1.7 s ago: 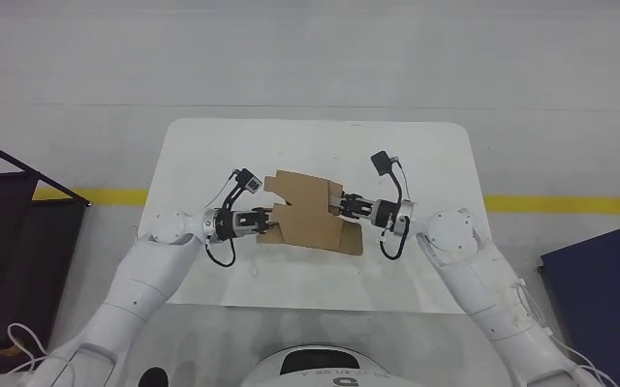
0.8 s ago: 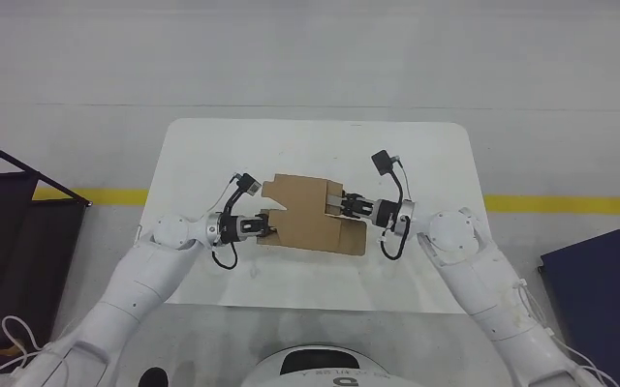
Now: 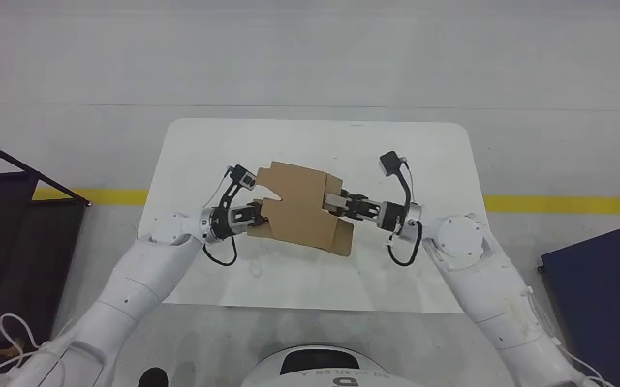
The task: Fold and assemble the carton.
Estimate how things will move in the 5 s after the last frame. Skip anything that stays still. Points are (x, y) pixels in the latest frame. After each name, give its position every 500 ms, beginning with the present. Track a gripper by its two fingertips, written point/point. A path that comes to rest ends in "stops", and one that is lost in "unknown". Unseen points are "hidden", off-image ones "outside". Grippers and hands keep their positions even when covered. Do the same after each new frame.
brown cardboard carton: (301, 208) (301, 205) (301, 206) (304, 211) (311, 208) (320, 199) (332, 188) (333, 181) (326, 183) (321, 193) (313, 198)
robot's left gripper: (291, 210)/(291, 209) (287, 205)/(287, 205) (288, 209)/(288, 209) (291, 212)/(291, 212) (295, 216)/(295, 216) (291, 210)/(291, 210) (268, 190)/(250, 187) (282, 208)/(263, 207) (292, 205)/(287, 205) (286, 193)/(285, 193) (289, 195)/(288, 195)
robot's right gripper: (326, 196)/(329, 198) (367, 161)/(354, 170) (327, 187)/(333, 188) (319, 196)/(315, 203) (304, 199)/(304, 201) (306, 208)/(306, 208) (341, 174)/(341, 174) (343, 168)/(343, 168) (334, 176)/(334, 176) (326, 184)/(326, 184) (316, 191)/(316, 191)

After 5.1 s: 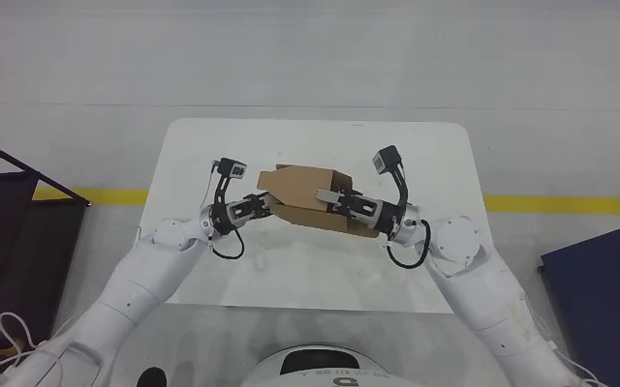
brown cardboard carton: (311, 198) (306, 201) (305, 204) (305, 207) (314, 202) (329, 193) (327, 194) (325, 195) (321, 200) (314, 202) (323, 197)
robot's left gripper: (289, 194)/(287, 194) (295, 198)/(281, 198) (294, 198)/(280, 198) (294, 201)/(284, 202) (286, 192)/(268, 194) (278, 199)/(259, 208) (287, 195)/(268, 207) (292, 197)/(274, 214) (300, 196)/(286, 212) (303, 191)/(292, 207) (289, 180)/(278, 194)
robot's right gripper: (316, 192)/(316, 192) (312, 199)/(312, 199) (308, 199)/(308, 201) (305, 201)/(305, 203) (310, 195)/(310, 196) (335, 183)/(335, 183) (328, 185)/(328, 185) (328, 186)/(327, 187) (323, 193)/(323, 193) (315, 196)/(315, 196) (320, 190)/(319, 191)

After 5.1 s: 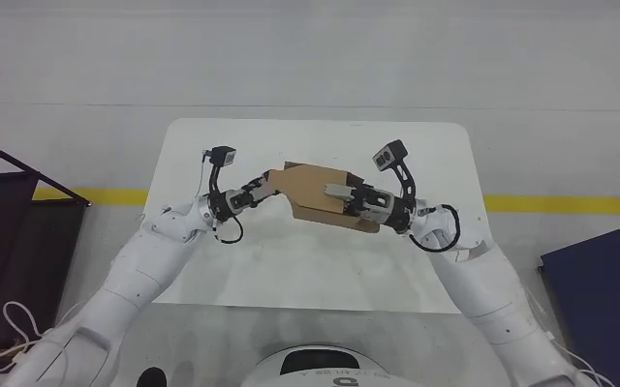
brown cardboard carton: (325, 195) (330, 186) (333, 208) (332, 210) (331, 211) (330, 213) (327, 215) (324, 218) (325, 217) (328, 218) (331, 219)
robot's left gripper: (283, 177)/(271, 190) (269, 167)/(254, 177) (272, 166)/(258, 179) (301, 172)/(290, 190) (285, 160)/(273, 175) (301, 173)/(293, 188) (303, 176)/(301, 199) (293, 170)/(295, 192) (292, 168)/(294, 193) (277, 153)/(274, 181) (297, 146)/(304, 180)
robot's right gripper: (324, 187)/(324, 187) (335, 173)/(335, 173) (342, 187)/(342, 188) (340, 187)/(340, 188) (341, 188)/(341, 188) (337, 191)/(337, 192) (331, 193)/(330, 193) (326, 197)/(325, 197) (327, 196)/(326, 196) (335, 194)/(334, 194) (332, 198)/(331, 198)

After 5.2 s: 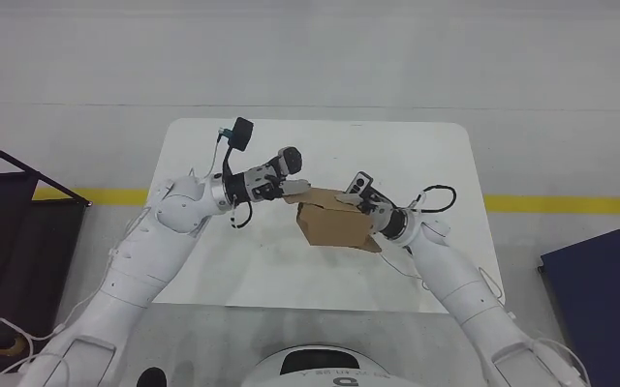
brown cardboard carton: (333, 219) (332, 217) (334, 209) (335, 204) (333, 208) stops
robot's left gripper: (302, 156)/(306, 190) (292, 151)/(293, 186) (268, 160)/(268, 199) (267, 158)/(260, 186) (277, 178)/(228, 132) (295, 184)/(245, 127) (312, 194)/(272, 135) (318, 201)/(284, 143) (310, 221)/(287, 164) (297, 214)/(265, 155) (307, 195)/(279, 150)
robot's right gripper: (334, 196)/(334, 197) (336, 195)/(336, 195) (340, 184)/(340, 185) (340, 180)/(340, 181) (337, 188)/(337, 188) (334, 192)/(334, 192) (335, 193)/(335, 194) (335, 195)/(335, 195) (337, 193)/(337, 193) (336, 192)/(335, 193) (331, 192)/(331, 193)

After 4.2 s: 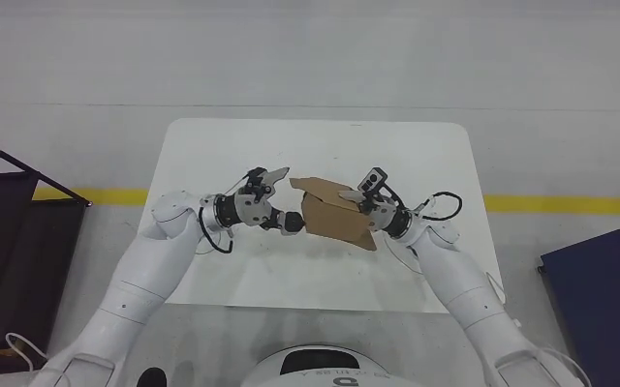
robot's left gripper: (305, 223)/(283, 166) (296, 201)/(259, 146) (309, 198)/(284, 154) (308, 201)/(296, 176) (306, 214)/(298, 189) (303, 222)/(299, 196) (297, 237)/(296, 201) (301, 244)/(304, 208) (309, 244)/(314, 209) (286, 224)/(275, 177) (272, 210)/(243, 156)
robot's right gripper: (338, 192)/(338, 192) (333, 193)/(333, 193) (332, 192)/(332, 193) (332, 192)/(332, 193) (334, 191)/(334, 192) (332, 192)/(332, 193) (329, 195)/(328, 195) (328, 195)/(328, 195) (330, 196)/(330, 196) (332, 194)/(332, 194) (325, 190)/(325, 191)

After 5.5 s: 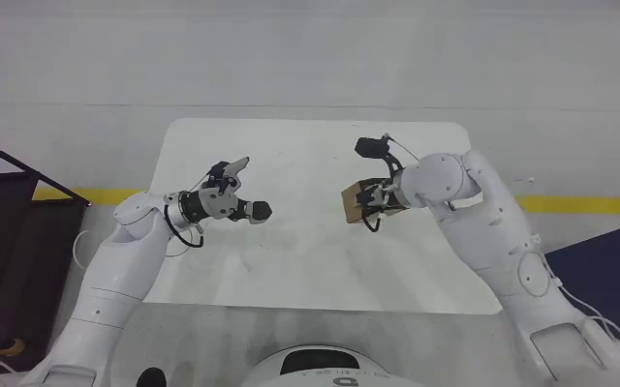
brown cardboard carton: (369, 200) (356, 209) (352, 211) (351, 210) (353, 205) (355, 199) (356, 197) (356, 197) (353, 197) (350, 197) (343, 198)
robot's right gripper: (352, 202)/(352, 202) (338, 215)/(343, 213) (318, 190)/(362, 179) (364, 217)/(392, 221) (345, 201)/(368, 218) (364, 168)/(375, 180) (378, 175)/(385, 193) (378, 176)/(387, 202) (372, 186)/(381, 204) (370, 185)/(376, 202) (359, 193)/(367, 204)

